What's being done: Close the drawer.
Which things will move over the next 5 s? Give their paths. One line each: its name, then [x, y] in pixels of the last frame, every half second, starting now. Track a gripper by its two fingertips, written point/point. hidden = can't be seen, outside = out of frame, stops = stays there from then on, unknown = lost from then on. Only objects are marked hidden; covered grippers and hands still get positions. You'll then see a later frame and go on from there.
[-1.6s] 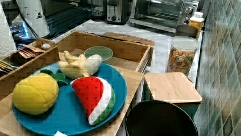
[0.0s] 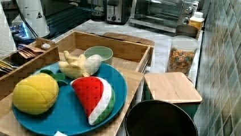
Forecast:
wooden drawer with black handle: [103, 57] [103, 57] [103, 57] [103, 57] [103, 57] [103, 57] [102, 57] [97, 63] [88, 74] hidden hidden
light green bowl: [99, 57] [99, 57] [99, 57] [99, 57] [99, 57] [98, 57] [98, 57] [94, 62] hidden hidden hidden
black robot gripper: outside outside outside outside [122, 43]/[123, 42] [121, 43]/[122, 42] [120, 44]/[121, 43] [116, 48]/[117, 47] [109, 58]/[110, 57] [104, 64]/[105, 63] [101, 67]/[102, 66]

